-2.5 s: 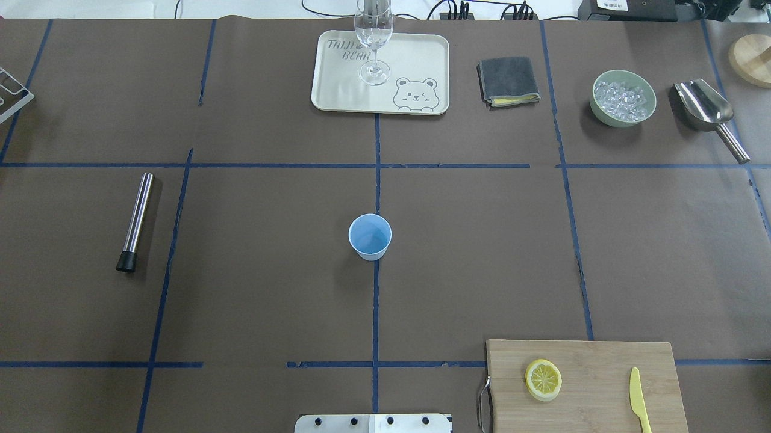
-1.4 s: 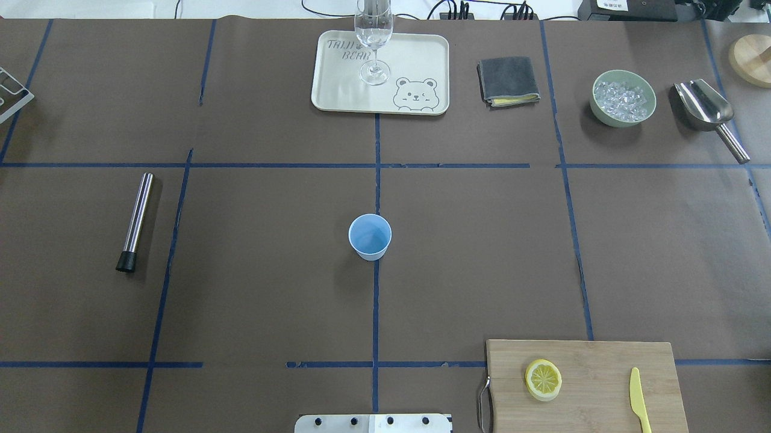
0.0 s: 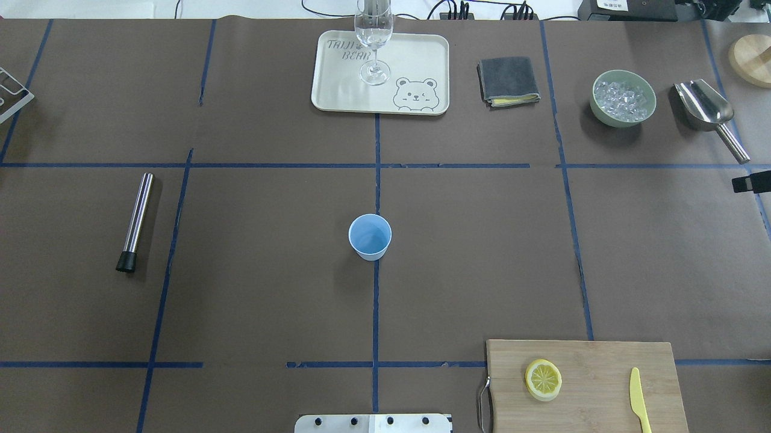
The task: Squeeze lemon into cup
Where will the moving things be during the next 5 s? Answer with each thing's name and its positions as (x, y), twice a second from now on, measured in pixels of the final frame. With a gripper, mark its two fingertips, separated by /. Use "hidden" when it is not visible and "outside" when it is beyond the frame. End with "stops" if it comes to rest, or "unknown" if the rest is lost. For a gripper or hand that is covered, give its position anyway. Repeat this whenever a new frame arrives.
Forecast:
robot's right gripper: (735, 185)/outside (645, 242)/(694, 237) (571, 306)/(620, 303) (524, 342)/(575, 339) (519, 356)/(569, 353) (520, 361)/(568, 357) (518, 372)/(566, 368) (520, 376)/(567, 371) (523, 377)/(564, 373) (523, 379)/(563, 375) (525, 379)/(559, 375)

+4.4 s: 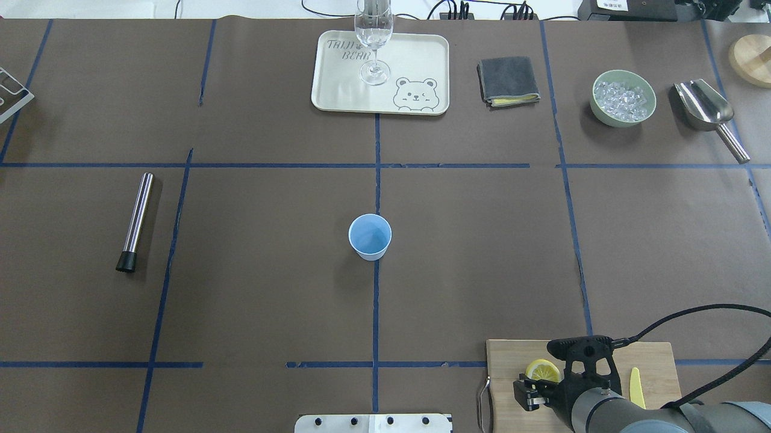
lemon slice: (543, 378) (543, 376) (542, 374) (540, 367) (535, 345) (508, 322) (453, 284) hidden hidden hidden hidden
robot's right gripper: (522, 379)/(564, 374) (525, 379)/(559, 375) (525, 378)/(557, 374) (525, 374)/(553, 371) (527, 351)/(553, 350) (496, 328)/(523, 329) (444, 290)/(472, 292) (395, 246)/(423, 249) (347, 219)/(374, 223) (359, 228)/(379, 230) (359, 230)/(387, 233)

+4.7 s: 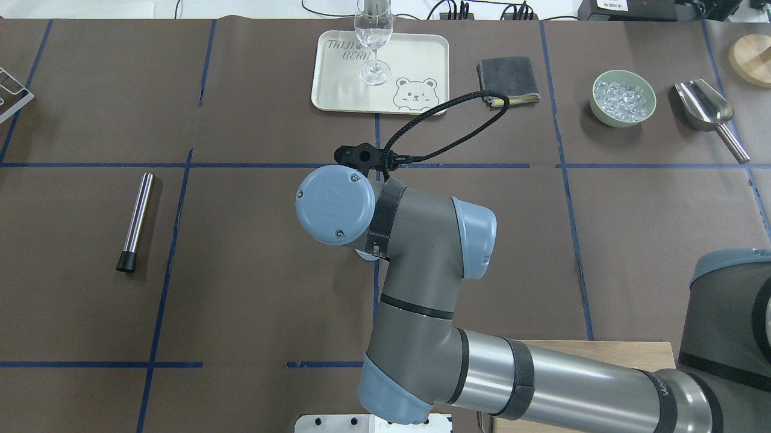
robot's left gripper: outside outside outside outside outside outside (30, 151)/(67, 157) (85, 176)/(110, 177) (121, 177)/(146, 178) (130, 188)/(154, 190) (134, 194)/(157, 197)
robot's right gripper: (362, 229)/(383, 232) (350, 229)/(394, 234) (366, 210)/(417, 209) (475, 153)/(522, 139) (654, 121)/(695, 98) outside outside outside stops

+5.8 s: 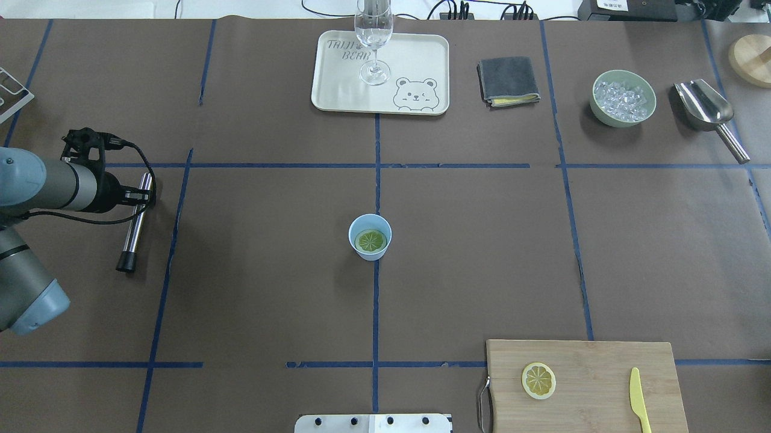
steel muddler with black tip: (136, 223) (144, 208) (175, 152) (213, 107) (280, 126) (346, 148) (363, 171) (380, 195) (384, 204) (384, 210) (376, 182)
robot's left gripper: (138, 198)/(156, 200) (149, 189)/(161, 190) (185, 122)/(198, 128) (220, 75)/(230, 83) (308, 89)/(318, 98) (352, 118)/(363, 129) (375, 151)/(387, 162) (388, 166)/(399, 177) (387, 181)/(398, 192) (390, 191)/(401, 202) (392, 160)/(404, 172)

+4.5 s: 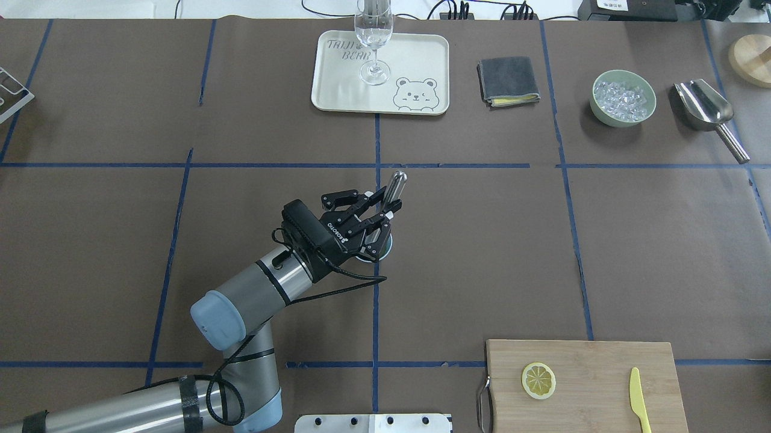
steel muddler with black tip: (384, 210) (375, 179) (355, 151) (305, 130) (224, 123) (151, 145) (112, 174) (116, 198) (141, 225) (144, 229) (147, 233)
robot's left gripper: (391, 190)/(402, 201) (391, 156)/(403, 167) (357, 118)/(369, 128) (325, 99)/(337, 109) (239, 89)/(251, 98) (162, 111)/(176, 118) (120, 151)/(135, 154) (117, 171)/(131, 171) (143, 200)/(156, 199) (151, 208)/(164, 208) (141, 206)/(167, 208)

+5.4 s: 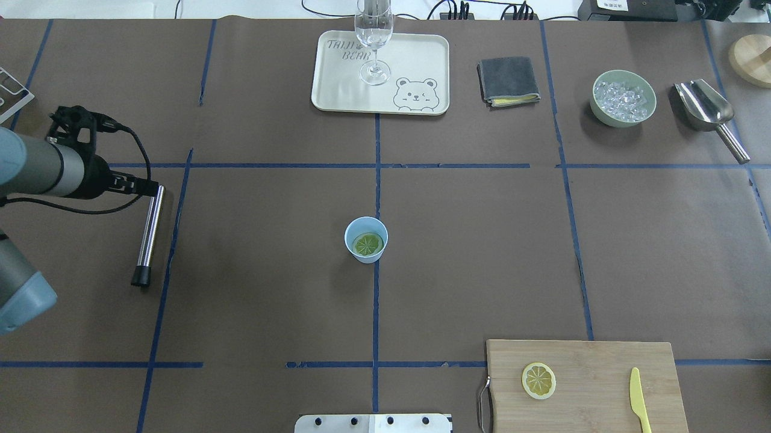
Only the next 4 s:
robot's left gripper: (106, 175)/(151, 185) outside outside outside stops

